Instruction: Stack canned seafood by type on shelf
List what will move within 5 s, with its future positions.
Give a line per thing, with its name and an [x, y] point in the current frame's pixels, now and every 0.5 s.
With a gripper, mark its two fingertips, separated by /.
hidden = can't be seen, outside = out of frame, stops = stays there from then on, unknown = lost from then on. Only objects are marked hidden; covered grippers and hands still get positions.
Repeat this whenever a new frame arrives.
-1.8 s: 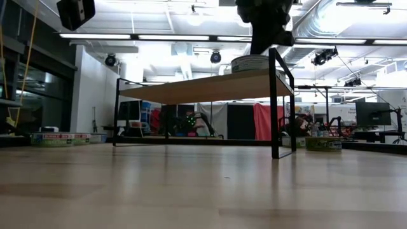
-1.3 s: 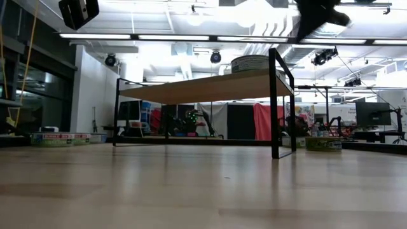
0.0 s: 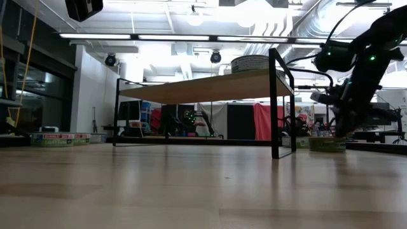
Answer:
olive green tuna can: [328, 144] [347, 147] [325, 150] [293, 154] [250, 156] [190, 154] [130, 151] [95, 150] [92, 144] [89, 126] [95, 125]
robot's left gripper: outside outside outside outside outside [72, 62]/[72, 62] [63, 106]/[63, 106] [59, 118]/[59, 118] [68, 131]/[68, 131] [65, 132]/[65, 132] [88, 84]/[88, 84]
robot's right gripper: [340, 143]/[340, 143] [372, 147]/[372, 147] [389, 148]/[389, 148] [377, 162]/[377, 162] [183, 149]/[183, 149] [153, 69]/[153, 69] [157, 167]/[157, 167] [134, 165]/[134, 165] [129, 134]/[129, 134] [103, 70]/[103, 70] [140, 46]/[140, 46]

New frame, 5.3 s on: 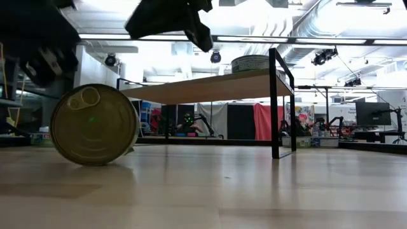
olive green tuna can: [95, 125] [97, 125] [96, 124] [97, 99] [130, 8] [196, 41] hidden hidden hidden hidden hidden
robot's left gripper: [67, 21]/[67, 21] outside outside outside outside outside outside [90, 6]/[90, 6] stops
robot's right gripper: [127, 30]/[130, 34] [102, 55]/[122, 80] [102, 97]/[119, 112] [106, 100]/[112, 106] outside [230, 33]/[236, 38] [229, 60]/[233, 67] [229, 65]/[235, 77] [235, 72]/[243, 84] [220, 54]/[221, 56] [221, 79]/[221, 79]

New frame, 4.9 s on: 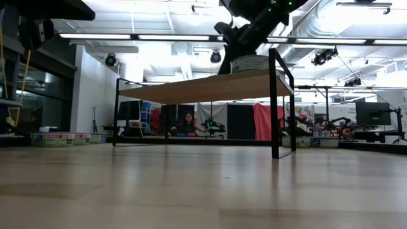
blue seafood can: hidden hidden hidden hidden hidden hidden hidden [314, 163] [218, 156] [215, 154] [215, 153]
robot's left gripper: [90, 4]/[90, 4] [90, 4]/[90, 4] [90, 4]/[90, 4] [83, 1]/[83, 1] outside outside outside [148, 25]/[148, 25] [173, 68]/[173, 68] [185, 119]/[185, 119] [188, 105]/[188, 105]
robot's right gripper: [218, 76]/[218, 77] [230, 83]/[230, 83] [237, 58]/[237, 58] outside outside outside outside [272, 152]/[272, 152] [244, 76]/[244, 76] [275, 152]/[275, 152] [261, 147]/[261, 147]

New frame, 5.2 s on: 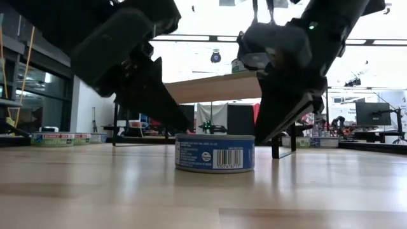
blue seafood can: [215, 153] [206, 149] [176, 122] [158, 125] [178, 127] [198, 128] [203, 120] [169, 15] [182, 60] [181, 81] [172, 84]
robot's left gripper: [185, 117]/[185, 117] [171, 130]/[171, 130] [156, 136]/[156, 136] [132, 142]/[132, 142] [64, 98]/[64, 98] outside outside outside outside stops
robot's right gripper: [255, 145]/[255, 145] [243, 155]/[243, 155] [214, 100]/[214, 100] [208, 67]/[208, 67] [184, 19]/[182, 39] [217, 98]/[188, 100] [204, 98]/[193, 97] outside [175, 51]/[179, 48] [178, 77]/[180, 72] [165, 71]/[169, 65]

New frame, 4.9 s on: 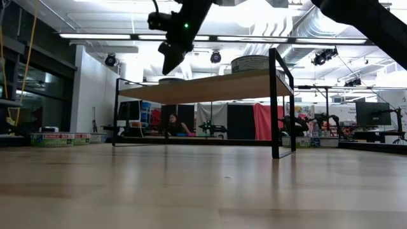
green and white tuna can: hidden hidden hidden hidden hidden hidden [112, 153] [121, 153] [120, 151] [119, 149] [118, 147]
robot's left gripper: outside outside outside outside outside outside [112, 125]/[112, 125] [110, 32]/[110, 32] [78, 93]/[78, 93] [90, 121]/[90, 121] [89, 131]/[89, 131]
robot's right gripper: [165, 73]/[169, 68] [171, 44]/[177, 45] [199, 64]/[199, 65] [270, 108]/[270, 108] outside outside outside [208, 35]/[208, 35] [183, 134]/[183, 134] [172, 159]/[172, 159] [164, 150]/[164, 150]

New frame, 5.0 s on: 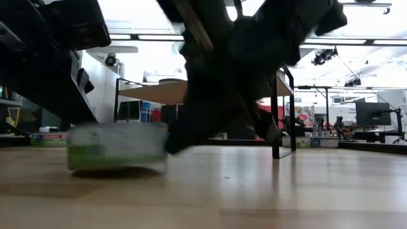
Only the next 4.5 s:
green and white tuna can: [118, 147] [106, 139] [95, 130] [91, 124] [109, 124] [122, 125] [139, 127] [151, 128] [151, 126] [129, 125]
robot's left gripper: [89, 131]/[89, 131] [75, 138]/[75, 138] [59, 98]/[59, 98] [21, 100]/[21, 100] [104, 65]/[104, 65] outside outside outside outside outside
robot's right gripper: [164, 150]/[164, 150] [122, 84]/[122, 84] [112, 31]/[116, 36] [183, 53]/[188, 61] [184, 52]/[191, 61] [122, 10]/[132, 35] [149, 66]/[139, 72] [166, 112]/[146, 104] [181, 111]/[160, 111] [141, 110]/[144, 112]

